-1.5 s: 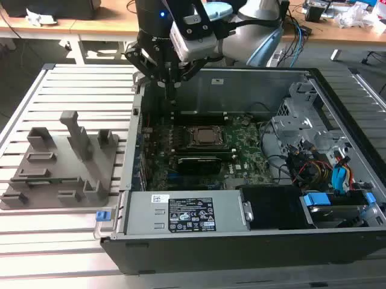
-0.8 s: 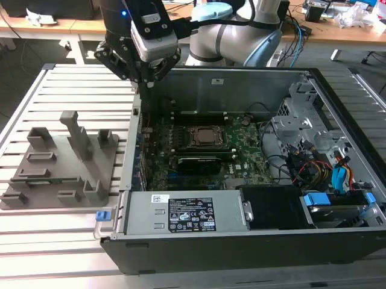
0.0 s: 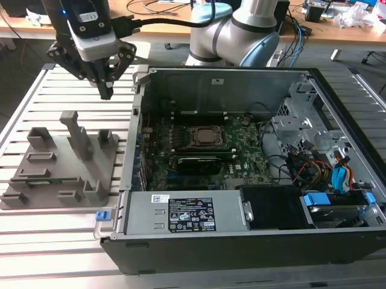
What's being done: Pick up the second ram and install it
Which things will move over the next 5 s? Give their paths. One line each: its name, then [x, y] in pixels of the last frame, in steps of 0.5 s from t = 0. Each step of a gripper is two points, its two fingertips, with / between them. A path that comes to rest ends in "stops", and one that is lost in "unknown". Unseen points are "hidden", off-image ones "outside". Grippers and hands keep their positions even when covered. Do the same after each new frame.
gripper: [104, 106]/[103, 106] [88, 106]/[87, 106] [65, 107]/[65, 107] [43, 107]/[43, 107] [31, 107]/[31, 107] [16, 108]/[16, 108] [10, 110]/[9, 110] [8, 115]/[7, 115] [7, 119]/[7, 119] stops

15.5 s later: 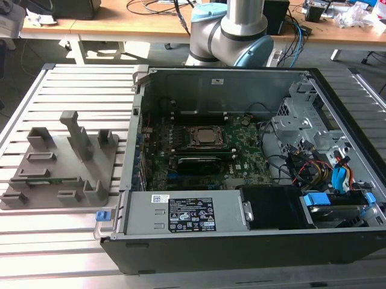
gripper: [0, 120]/outside outside outside outside outside [2, 117]/outside [6, 118]/[0, 127] [15, 122]/[10, 130] [18, 125]/[13, 133] [20, 127]/[15, 136] [22, 129]/[17, 137]

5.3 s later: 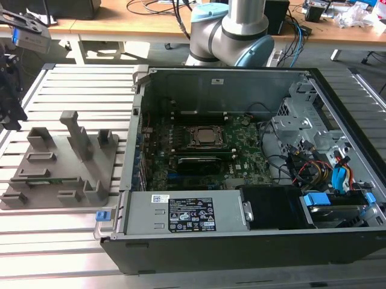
gripper: [23, 130]/[18, 139] [25, 132]/[20, 141] [26, 135]/[22, 143] [28, 137]/[24, 146] [30, 139]/[25, 148] [31, 141]/[26, 150] [32, 143]/[28, 151] [33, 145]/[29, 153] [35, 146]/[30, 155] [37, 150]/[33, 158] [39, 153]/[35, 161]

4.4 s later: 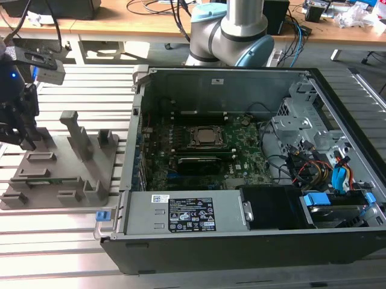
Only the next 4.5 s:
gripper: [36, 149]/[32, 157] [38, 152]/[34, 160] [40, 154]/[36, 162] [41, 155]/[37, 164] [42, 157]/[38, 165] [42, 161]/[38, 170] [41, 166]/[37, 175] [44, 172]/[40, 181] [44, 175]/[42, 184] [48, 182]/[45, 190]

